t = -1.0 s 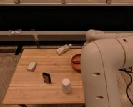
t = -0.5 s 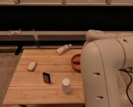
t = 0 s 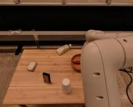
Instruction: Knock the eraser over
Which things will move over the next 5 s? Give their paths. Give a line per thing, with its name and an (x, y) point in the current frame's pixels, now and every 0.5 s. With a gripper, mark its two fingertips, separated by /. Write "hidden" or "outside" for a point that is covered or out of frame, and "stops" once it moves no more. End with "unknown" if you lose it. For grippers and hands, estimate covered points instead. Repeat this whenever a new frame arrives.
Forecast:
robot's right gripper: (84, 61)/(81, 50) (84, 61)/(81, 50) (84, 61)/(81, 50) (84, 61)/(81, 50) (83, 64)/(78, 52) (77, 70)/(69, 56) (69, 72)/(59, 59) (63, 80)/(52, 68) (61, 82)/(49, 70) stops

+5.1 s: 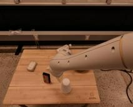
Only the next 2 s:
robot's right gripper: (60, 81)/(46, 71) (51, 78)/(35, 72) (45, 80)/(29, 75) (42, 82)/(27, 77) (42, 81)/(27, 76)

